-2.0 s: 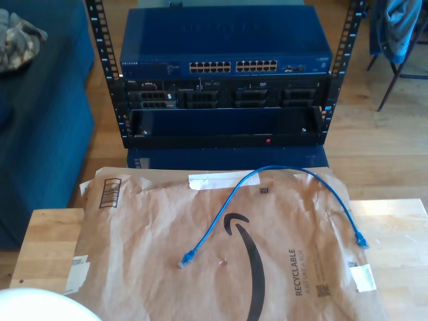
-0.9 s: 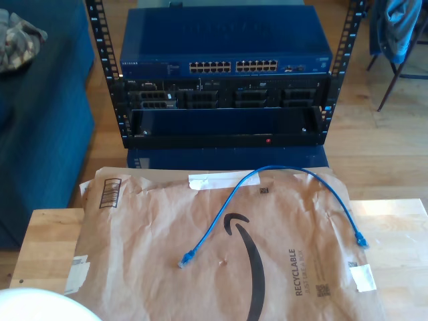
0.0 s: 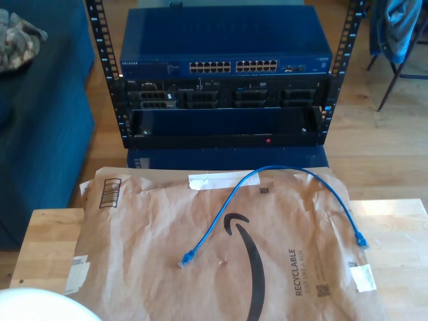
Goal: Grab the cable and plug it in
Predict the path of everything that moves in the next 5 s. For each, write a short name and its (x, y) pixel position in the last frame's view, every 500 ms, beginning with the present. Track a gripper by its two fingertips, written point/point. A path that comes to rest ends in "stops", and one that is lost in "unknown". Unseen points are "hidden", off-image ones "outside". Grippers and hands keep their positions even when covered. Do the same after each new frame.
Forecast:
robot's left gripper: outside outside outside outside outside (27, 311)/(46, 266) (74, 293)/(87, 253) stops
robot's right gripper: outside outside outside outside (423, 205)/outside (278, 190)/(309, 225) (210, 223)/(240, 253) (185, 228)/(215, 254) (191, 236)/(219, 259) (196, 238)/(216, 256) (198, 242)/(209, 252)

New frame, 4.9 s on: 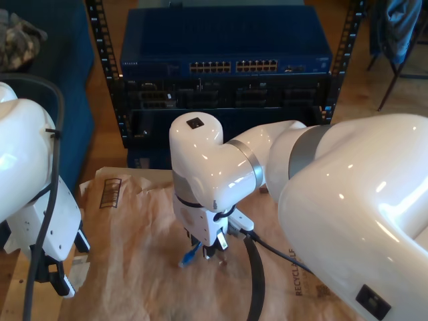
blue ethernet cable: (274, 207) (275, 208) (284, 197) (361, 216) (383, 214) (371, 189) (355, 173) (347, 173) (347, 176) (342, 176) (337, 175)
robot's left gripper: (71, 291)/(85, 251) (71, 291)/(85, 251) (75, 280)/(88, 240) (126, 215)/(133, 177) (182, 174)/(186, 135) (222, 152)/(228, 110) (251, 130)/(264, 81) (248, 107)/(256, 61) (252, 103)/(259, 61) (256, 94)/(262, 55) (256, 98)/(264, 59)
robot's right gripper: (197, 240)/(211, 253) (199, 244)/(206, 250) (212, 219)/(214, 222) (315, 173)/(317, 177) (332, 175)/(333, 179) (336, 115)/(337, 118) (300, 98)/(300, 101) (301, 100)/(302, 104) (301, 109)/(301, 112) (299, 107)/(300, 110) (288, 90)/(289, 93)

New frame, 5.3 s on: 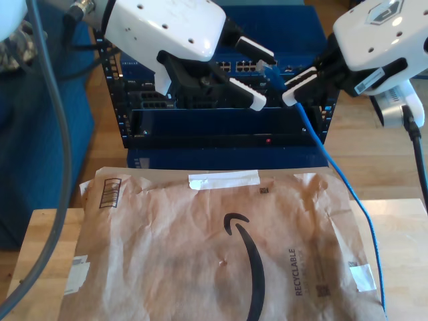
blue ethernet cable: (337, 177) (337, 179) (338, 181) (337, 181) (331, 183) (322, 180) (313, 174) (273, 147) (309, 144) (305, 140) (324, 138)
robot's left gripper: (257, 98)/(264, 61) (258, 91)/(263, 65) (261, 87)/(264, 71) (263, 85)/(264, 75) (262, 84)/(263, 77) (259, 85)/(259, 79) (236, 68)/(237, 65) (203, 19)/(205, 19) outside outside outside
robot's right gripper: (288, 92)/(288, 95) (288, 93)/(289, 96) (287, 95)/(288, 98) (287, 94)/(288, 97) (287, 94)/(287, 97) (300, 52)/(308, 103) outside/(345, 64) outside/(358, 2) outside/(301, 16) outside/(275, 30) outside/(269, 29)

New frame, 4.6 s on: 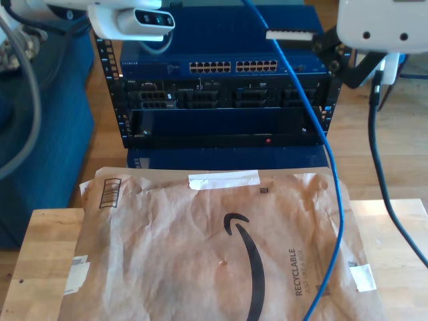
blue ethernet cable: (310, 140) (328, 137) (327, 137) (319, 137) (331, 134) (337, 136) (364, 139) (402, 187) (414, 227) (417, 238) (417, 241)
robot's left gripper: outside outside outside outside outside outside (158, 15)/(168, 20) (46, 127)/(49, 113) outside outside outside
robot's right gripper: outside/(274, 32) outside/(259, 31) outside/(245, 10) outside/(247, 7) outside/(246, 4) outside outside/(274, 5) (352, 73)/(351, 80) (363, 120)/(363, 125) (361, 140)/(360, 146) (360, 143)/(359, 148)

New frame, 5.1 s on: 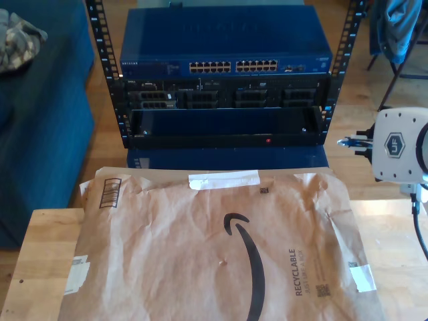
blue ethernet cable: (417, 241) (417, 247) (417, 247) (401, 231) (381, 216) (371, 211) (370, 211) (360, 211) (355, 203) (349, 199) (341, 198)
robot's right gripper: (360, 143)/(359, 149) (357, 156)/(356, 161) (355, 159)/(355, 164) (326, 146)/(327, 151) (299, 127)/(299, 132) (293, 120)/(293, 125) (294, 107)/(294, 112) (282, 110)/(282, 115) (284, 96)/(285, 101) (276, 99)/(277, 104) (278, 88)/(278, 93)

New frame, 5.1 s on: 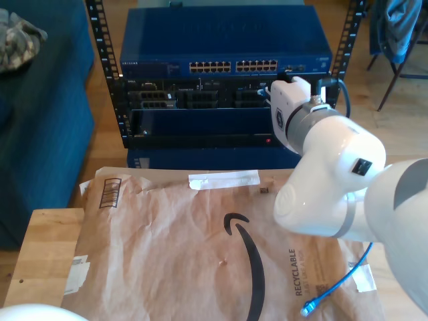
blue ethernet cable: (340, 197) (324, 194) (321, 191) (331, 191) (331, 191) (324, 187) (324, 184) (328, 184) stops
robot's right gripper: (272, 94)/(273, 99) (269, 92)/(268, 96) (265, 82)/(265, 86) (286, 86)/(286, 90) (287, 86)/(286, 89) (281, 79)/(280, 83) (282, 78)/(281, 82) (286, 76)/(285, 80) (281, 74)/(280, 78) stops

